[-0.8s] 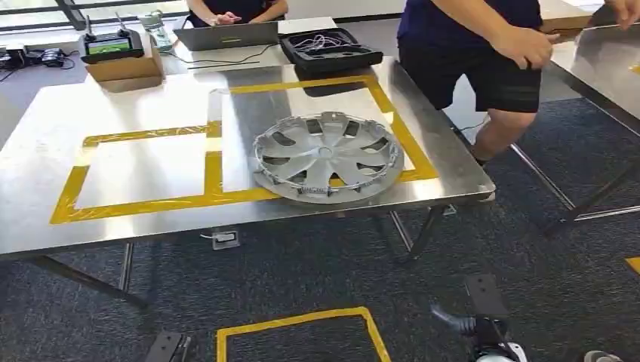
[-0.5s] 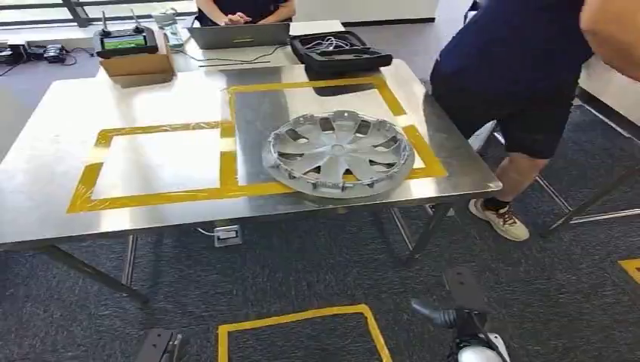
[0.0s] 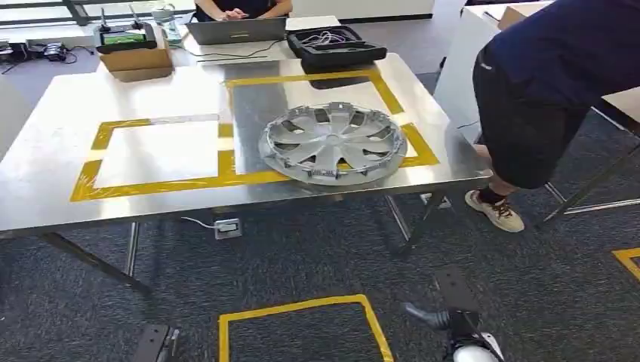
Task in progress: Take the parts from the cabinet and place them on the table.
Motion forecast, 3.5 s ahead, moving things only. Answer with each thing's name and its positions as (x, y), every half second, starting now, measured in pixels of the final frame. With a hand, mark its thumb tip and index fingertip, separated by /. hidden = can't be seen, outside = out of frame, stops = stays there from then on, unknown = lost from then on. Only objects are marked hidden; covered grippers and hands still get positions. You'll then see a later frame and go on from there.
silver-white panel part: hidden (628, 215) (630, 247) hidden hidden hidden hidden hidden
right robot hand: (405, 305)/(441, 272) (398, 307)/(434, 277) (400, 309)/(437, 279) (399, 311)/(436, 282) (404, 310)/(440, 280) (401, 311)/(438, 281) (401, 313)/(439, 283) (408, 348)/(439, 309)
standing person's left hand: outside (631, 180)/(637, 192) (634, 228)/(638, 237) outside outside outside outside outside

